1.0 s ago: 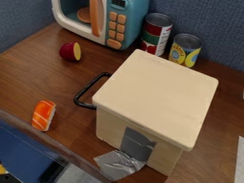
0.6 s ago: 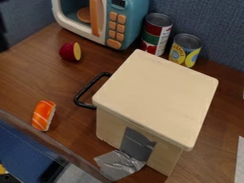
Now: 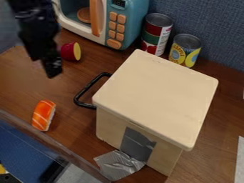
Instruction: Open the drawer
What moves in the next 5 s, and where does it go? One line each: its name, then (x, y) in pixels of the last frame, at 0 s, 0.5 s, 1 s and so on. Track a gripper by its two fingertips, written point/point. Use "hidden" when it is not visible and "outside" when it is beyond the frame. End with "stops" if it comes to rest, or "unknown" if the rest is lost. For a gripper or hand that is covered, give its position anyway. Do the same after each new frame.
wooden drawer with red front and black handle: (143, 109) (143, 109) (143, 109) (143, 109) (143, 109) (130, 103) (108, 92) (101, 89) (97, 87) stops
black robot gripper: (34, 60)/(52, 77) (53, 68)/(73, 82) (71, 74)/(92, 87) (79, 87)/(95, 96) (81, 96)/(87, 101) (69, 88)/(74, 93) (47, 75)/(53, 80) (41, 72)/(47, 77) (39, 65)/(47, 71) (41, 52)/(56, 64) (42, 44)/(61, 59)

